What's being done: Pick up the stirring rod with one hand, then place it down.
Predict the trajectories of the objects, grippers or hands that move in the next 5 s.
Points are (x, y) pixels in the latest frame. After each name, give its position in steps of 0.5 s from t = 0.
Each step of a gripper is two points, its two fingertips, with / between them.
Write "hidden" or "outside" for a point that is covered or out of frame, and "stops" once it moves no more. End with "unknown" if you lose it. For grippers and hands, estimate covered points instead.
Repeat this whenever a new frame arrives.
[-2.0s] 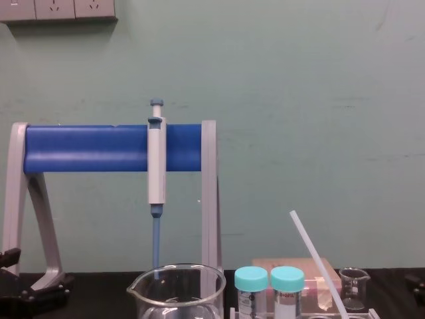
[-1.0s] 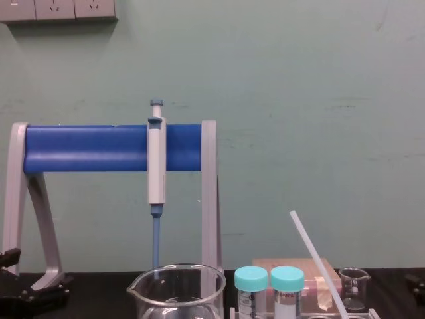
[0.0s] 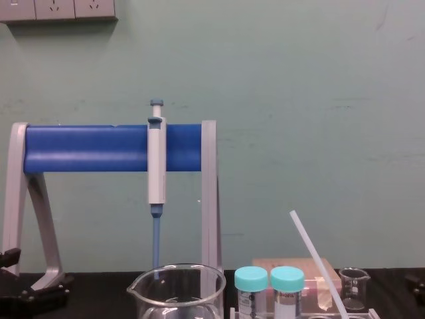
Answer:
white translucent stirring rod: (336, 297) (336, 297) (336, 297) (336, 297) (336, 297) (336, 297) (336, 297) (337, 297) (338, 296) (340, 296) (339, 277)
right gripper: (409, 282)/(424, 275) (404, 262)/(424, 254) (355, 216)/(397, 206) (312, 216)/(358, 204) (292, 232)/(336, 220) (282, 245)/(325, 233) (281, 250)/(323, 238) (286, 248)/(319, 239) (296, 245)/(313, 240) (301, 244)/(310, 241) (306, 220)/(315, 218)

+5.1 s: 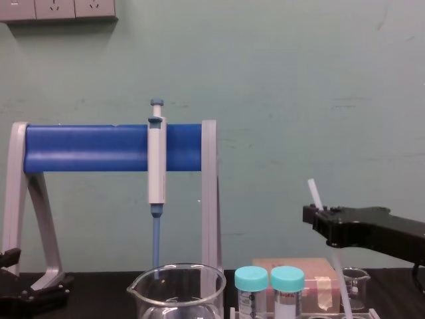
white translucent stirring rod: (339, 272) (344, 206) (350, 167) (354, 161) (352, 164) (350, 166) (349, 166) (350, 166) (351, 166) (353, 167) (355, 180)
right gripper: (307, 214)/(316, 212) (317, 149)/(327, 147) (326, 109)/(337, 107) (329, 102)/(340, 100) (327, 105)/(338, 103) (325, 107)/(336, 105) (324, 107)/(335, 105) (325, 107)/(336, 105) (326, 107)/(337, 105) (328, 109)/(339, 107) (330, 121)/(340, 119)

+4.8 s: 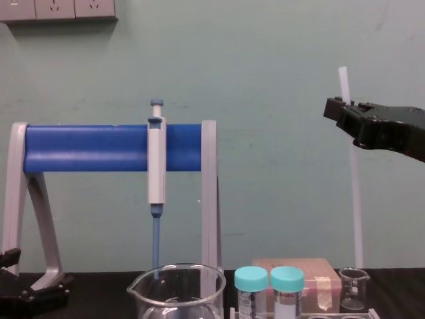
white translucent stirring rod: (355, 167) (357, 199) (352, 212) (347, 225) (345, 243) (345, 263) (347, 276) (349, 287) (347, 288) (339, 291) (338, 293)
right gripper: (329, 109)/(340, 106) (330, 140)/(341, 137) (326, 152)/(337, 149) (322, 164)/(333, 162) (320, 181)/(331, 179) (320, 201)/(330, 198) (321, 215)/(331, 213) (322, 226)/(332, 224) (320, 227)/(333, 224) (313, 228)/(343, 221) (336, 232)/(376, 225)

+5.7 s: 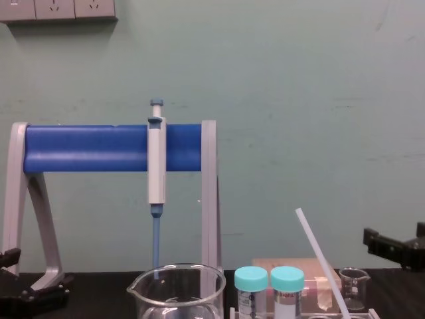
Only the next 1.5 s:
right gripper: (368, 237)/(421, 231) (373, 265)/(424, 258) stops

